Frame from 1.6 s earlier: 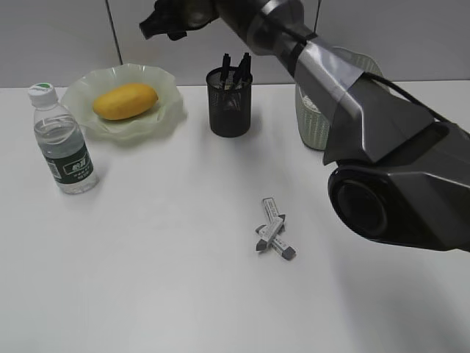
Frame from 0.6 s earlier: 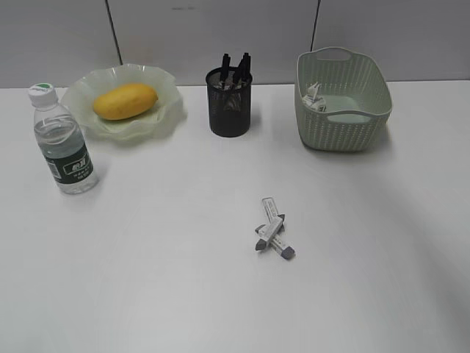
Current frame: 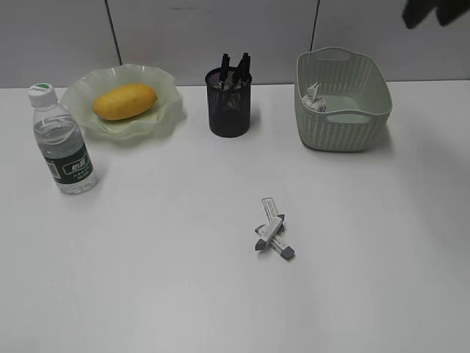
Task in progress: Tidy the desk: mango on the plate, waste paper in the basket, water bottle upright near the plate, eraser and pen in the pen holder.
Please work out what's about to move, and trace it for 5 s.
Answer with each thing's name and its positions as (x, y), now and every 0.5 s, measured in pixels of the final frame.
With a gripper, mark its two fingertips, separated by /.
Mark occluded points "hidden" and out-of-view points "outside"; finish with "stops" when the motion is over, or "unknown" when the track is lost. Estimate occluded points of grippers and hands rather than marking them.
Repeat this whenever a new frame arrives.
robot's left gripper: outside outside outside outside outside outside outside outside outside (189, 144)/(225, 153) (245, 200)/(276, 212)
robot's right gripper: (413, 23)/(443, 22) outside outside outside stops

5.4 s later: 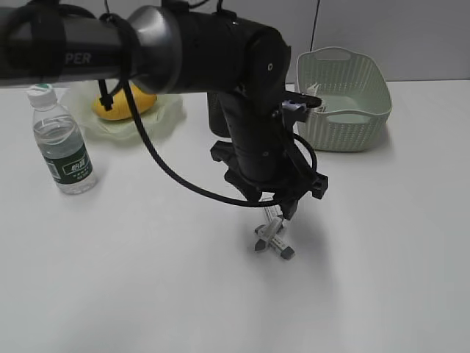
grey and white eraser: (269, 232) (269, 232) (269, 232) (269, 232) (269, 233) (267, 223) (257, 165) (246, 107) (236, 43) (231, 72) hidden
robot's left gripper: (259, 200)/(290, 212) (260, 206)/(289, 220) (261, 215)/(290, 228) (261, 220)/(289, 234) (265, 224)/(286, 234) (270, 226)/(281, 232) (279, 196)/(285, 198) (255, 96)/(261, 97) (239, 15)/(244, 15) (245, 26)/(250, 26) (241, 53)/(246, 53)

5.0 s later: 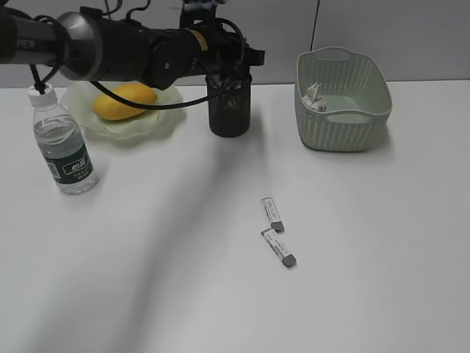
robot's left gripper: (240, 52)/(244, 52) (224, 40)/(229, 41) (224, 49)/(230, 50) (210, 48)/(243, 51) (181, 43)/(215, 46) (97, 96)/(134, 107) outside/(28, 66) outside outside outside outside

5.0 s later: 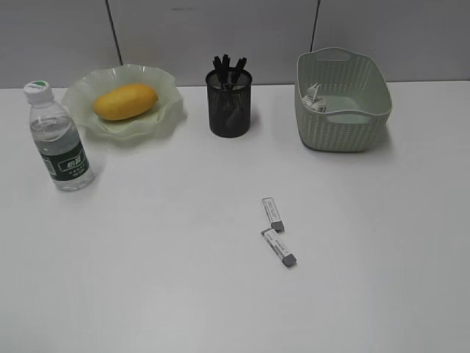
robot's right gripper: outside outside outside outside outside (449, 153)/outside (280, 143)/(314, 138) (263, 193)/(291, 188) (257, 202)/(280, 199) (258, 202)/(280, 199) (266, 208)/(276, 207)

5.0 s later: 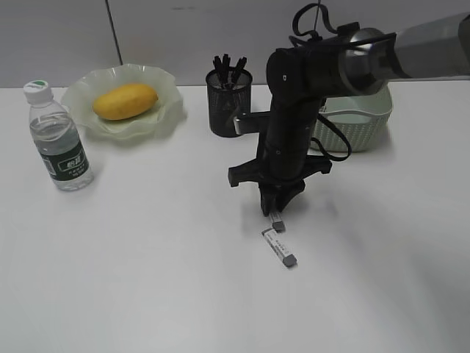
grey and white eraser: (274, 215) (256, 140) (228, 57) hidden hidden hidden hidden hidden hidden hidden hidden
robot's right gripper: (266, 208)/(276, 207) (256, 156)/(266, 155) (222, 30)/(232, 30) (217, 43)/(225, 40) (216, 47)/(233, 41) (225, 21)/(247, 13) (286, 53)/(312, 44) (355, 73)/(384, 61) outside outside outside

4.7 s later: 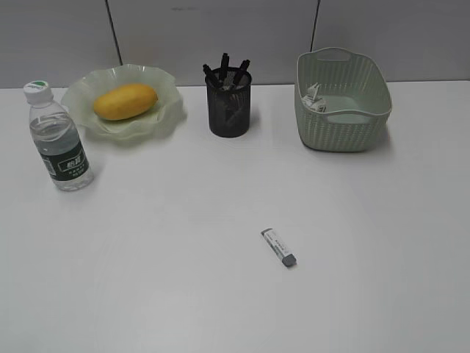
robot's left gripper: outside outside outside outside outside outside (119, 148)/(156, 142) (257, 219)/(292, 210) (261, 207)/(300, 194) (273, 235)/(306, 223) (261, 233)/(290, 221)

